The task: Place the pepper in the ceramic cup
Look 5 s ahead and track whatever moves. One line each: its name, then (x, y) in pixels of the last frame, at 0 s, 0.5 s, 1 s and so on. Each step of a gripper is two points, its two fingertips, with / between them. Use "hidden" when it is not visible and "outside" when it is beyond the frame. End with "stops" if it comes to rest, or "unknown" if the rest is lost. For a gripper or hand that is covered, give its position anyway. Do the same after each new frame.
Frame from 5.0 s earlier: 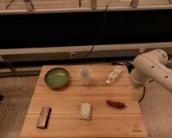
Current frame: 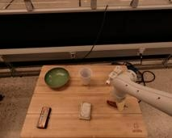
dark red pepper: (116, 104) (116, 103) (116, 102) (115, 101) (115, 100) (114, 99) (114, 98) (114, 97) (113, 96) (113, 95) (113, 93)
robot's right gripper: (119, 111)/(109, 95) (119, 111)/(109, 95) (118, 111)/(108, 96) (118, 111)/(108, 96) (118, 111)/(108, 96) (118, 111)/(108, 96) (117, 110)/(107, 96) (116, 109)/(108, 97) (114, 104)/(110, 99) (113, 100)/(112, 99) (114, 95)/(113, 94)

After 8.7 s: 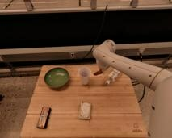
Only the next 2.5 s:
dark red pepper: (101, 72) (99, 69) (95, 65) (90, 67) (88, 69) (86, 72)
robot's right gripper: (102, 73)/(101, 72) (102, 71)/(102, 70) (98, 67)/(98, 66) (93, 69)/(90, 66) (94, 74)/(84, 63) (92, 75)/(82, 65)

